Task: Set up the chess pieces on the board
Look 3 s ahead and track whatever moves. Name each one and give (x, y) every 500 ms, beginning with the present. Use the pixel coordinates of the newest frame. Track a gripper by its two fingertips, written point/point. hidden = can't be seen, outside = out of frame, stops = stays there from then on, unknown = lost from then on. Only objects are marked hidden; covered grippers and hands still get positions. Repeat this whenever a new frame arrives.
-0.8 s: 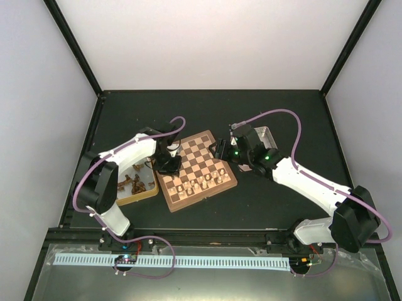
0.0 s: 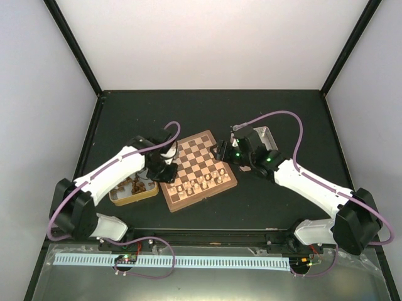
light wooden chess piece: (171, 184) (173, 197) stops
left gripper: (168, 182)/(174, 182) (170, 196)/(175, 195) (171, 194)/(176, 192) (171, 192)/(176, 189) (164, 187)/(168, 178) (139, 187)/(142, 168) (122, 187)/(126, 162)
right gripper: (210, 148)/(214, 156) (212, 150)/(215, 158) (213, 149)/(217, 158) (215, 148)/(219, 157) (232, 149)/(232, 162) (268, 151)/(268, 168) (291, 152)/(290, 172)

